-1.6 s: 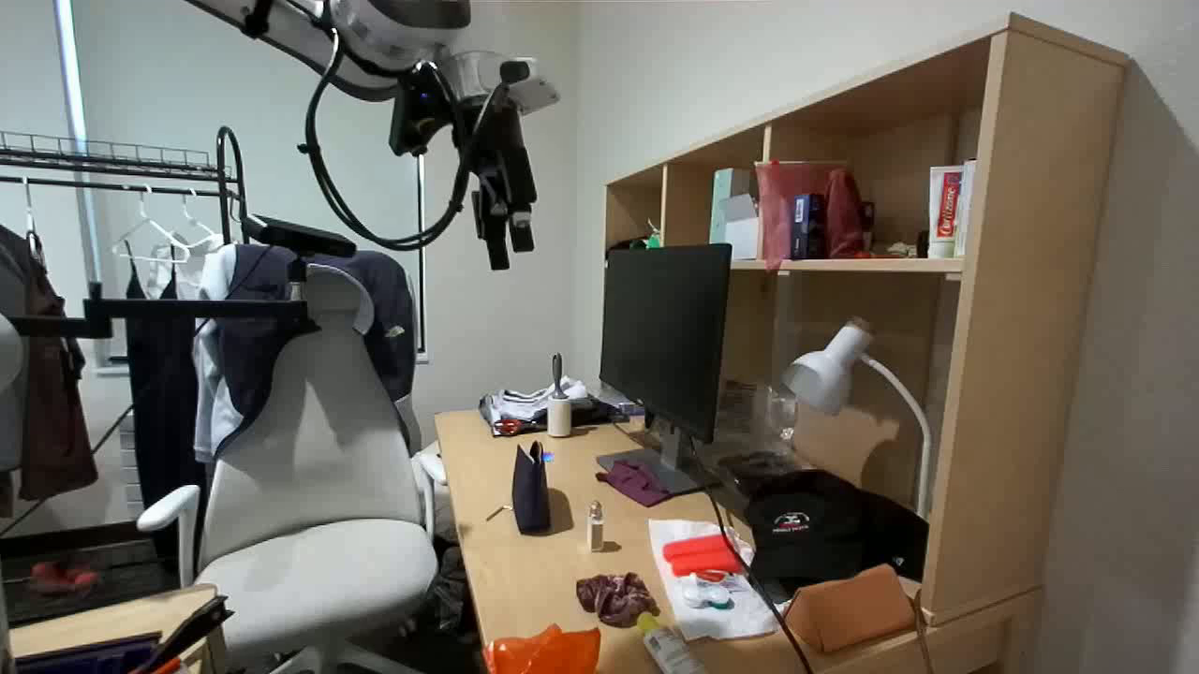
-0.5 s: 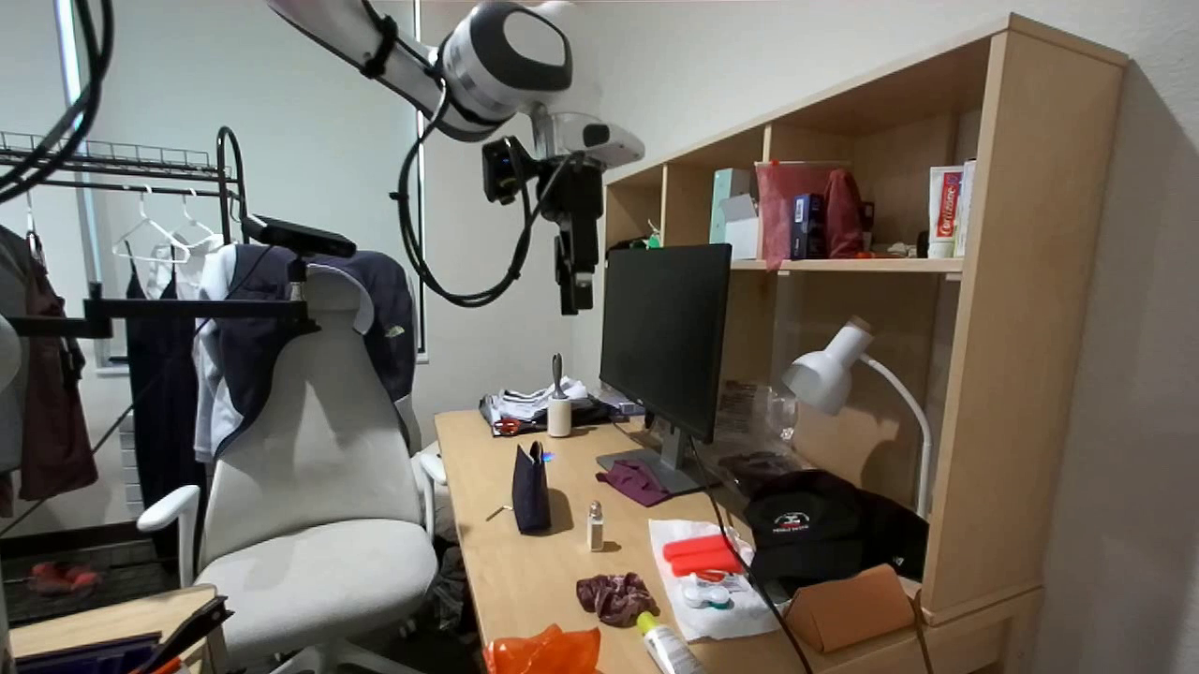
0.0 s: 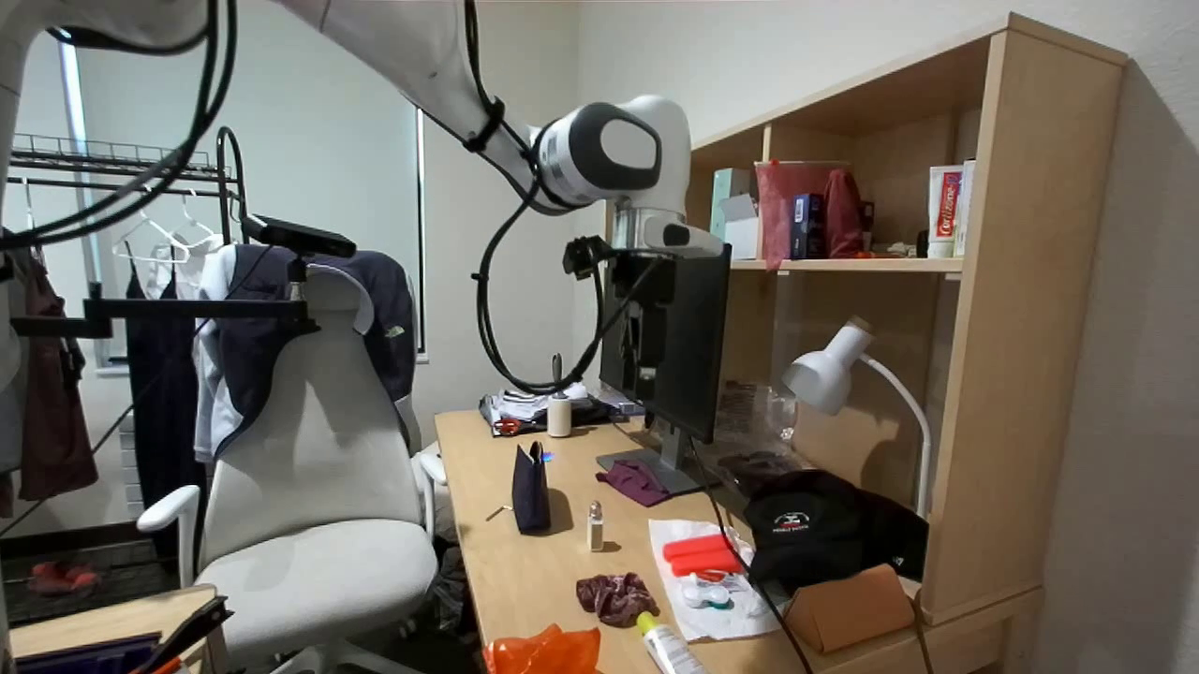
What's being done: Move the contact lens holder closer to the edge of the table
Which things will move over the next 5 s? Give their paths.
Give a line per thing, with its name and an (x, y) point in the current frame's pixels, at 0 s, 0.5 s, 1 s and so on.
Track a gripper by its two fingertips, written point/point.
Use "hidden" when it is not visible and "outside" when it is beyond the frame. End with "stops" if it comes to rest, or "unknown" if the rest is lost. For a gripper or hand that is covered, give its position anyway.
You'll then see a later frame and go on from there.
gripper: (644, 400)/(632, 391) (663, 432)/(648, 419) (666, 442)/(652, 426) (691, 491)/(672, 470) (701, 545)/(682, 521) (703, 562)/(684, 536) (695, 573)/(681, 545) (700, 594)/(694, 563) (701, 606)/(695, 574) (697, 613)/(692, 581) (705, 620)/(701, 587)

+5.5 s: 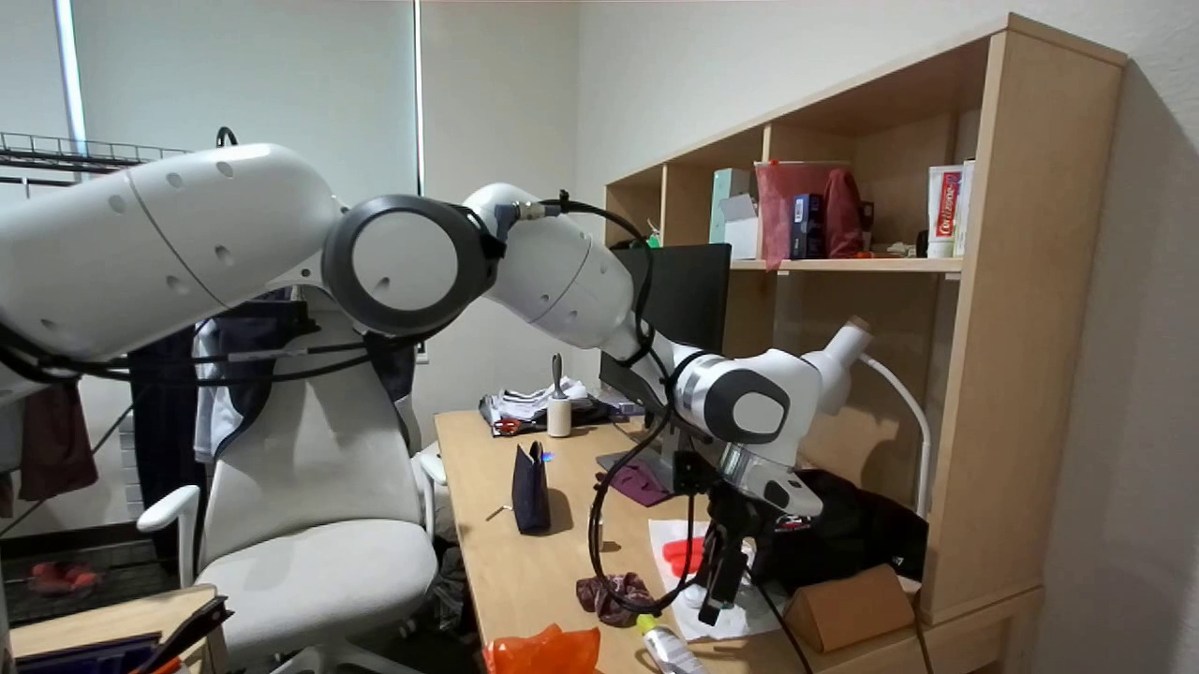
white and teal contact lens holder: (706, 597) (706, 597) (706, 597) (706, 597) (707, 599) (711, 591) (715, 573) (710, 547) (662, 512) (636, 495) (612, 505)
gripper: (706, 622)/(702, 589) (706, 621)/(702, 588) (708, 629)/(703, 595) (710, 624)/(705, 593) (708, 615)/(705, 600) (707, 612)/(705, 601) (717, 585)/(714, 575) (712, 557)/(709, 548) (669, 524)/(662, 518) (632, 496)/(622, 493) (620, 500)/(608, 497)

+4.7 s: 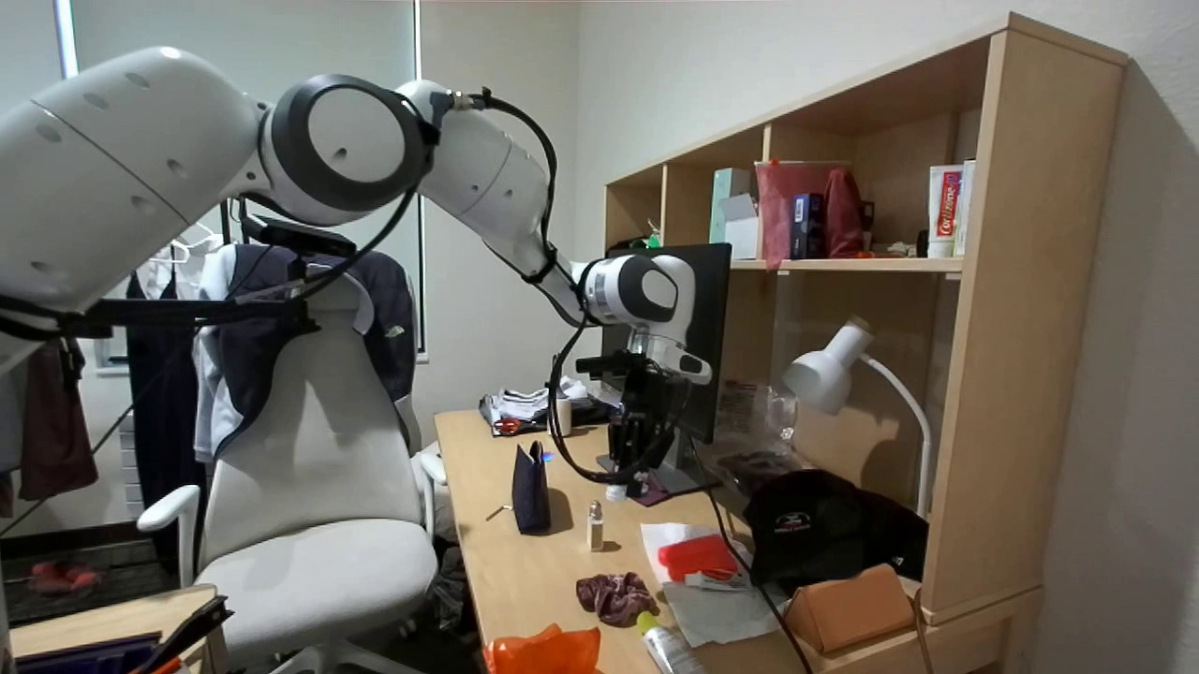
white and teal contact lens holder: (626, 489) (599, 520) (589, 552) (581, 555) (565, 557) (559, 568) stops
gripper: (633, 498)/(623, 495) (604, 522)/(593, 517) (596, 560)/(588, 552) (586, 561)/(579, 552) (568, 566)/(561, 559) (563, 577)/(555, 569) (573, 579)/(555, 559) (573, 541)/(555, 520) (553, 506)/(544, 485) (548, 476)/(542, 458) (557, 448)/(542, 432)

